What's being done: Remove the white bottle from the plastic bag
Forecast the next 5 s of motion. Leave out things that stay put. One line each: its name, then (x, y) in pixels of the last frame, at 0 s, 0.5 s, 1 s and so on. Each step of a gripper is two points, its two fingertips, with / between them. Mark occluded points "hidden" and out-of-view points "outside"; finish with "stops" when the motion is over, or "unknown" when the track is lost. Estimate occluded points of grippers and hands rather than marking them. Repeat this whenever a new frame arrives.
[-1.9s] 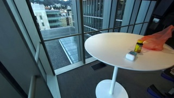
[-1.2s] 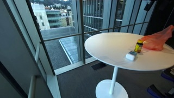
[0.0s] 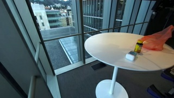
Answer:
gripper: (167, 19)/(154, 19) (167, 19)/(153, 19) (162, 20)/(151, 20) (161, 24)/(151, 25) (161, 28)/(152, 29) (160, 29)/(151, 29) (160, 32)/(151, 33) (163, 35)/(155, 36) (166, 38)/(158, 39) (164, 39)/(155, 41) (159, 40)/(151, 42)

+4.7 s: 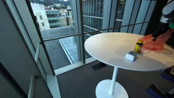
white bottle: hidden hidden hidden hidden hidden (148, 40) (149, 36) (152, 38) (156, 42) (156, 44) (154, 46)
gripper: (162, 39)/(154, 41) (158, 40)/(149, 42) (155, 41)/(147, 42) (154, 43)/(146, 45) (151, 44)/(146, 44) (150, 39)/(144, 39) (151, 35)/(145, 36) (153, 37)/(147, 37) (157, 41)/(151, 42) (160, 44)/(154, 45) (157, 45)/(152, 46)

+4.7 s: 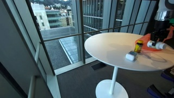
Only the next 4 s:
white bottle: (157, 45) (153, 46) (153, 47) (149, 48) (145, 50) (142, 51) (142, 53) stops
gripper: (160, 45)/(154, 46) (155, 46)/(150, 47) (155, 46)/(150, 48) (152, 49)/(147, 50) (147, 50)/(143, 51) (144, 50)/(140, 52) (146, 49)/(139, 52) (154, 47)/(147, 48) (162, 37)/(154, 38)

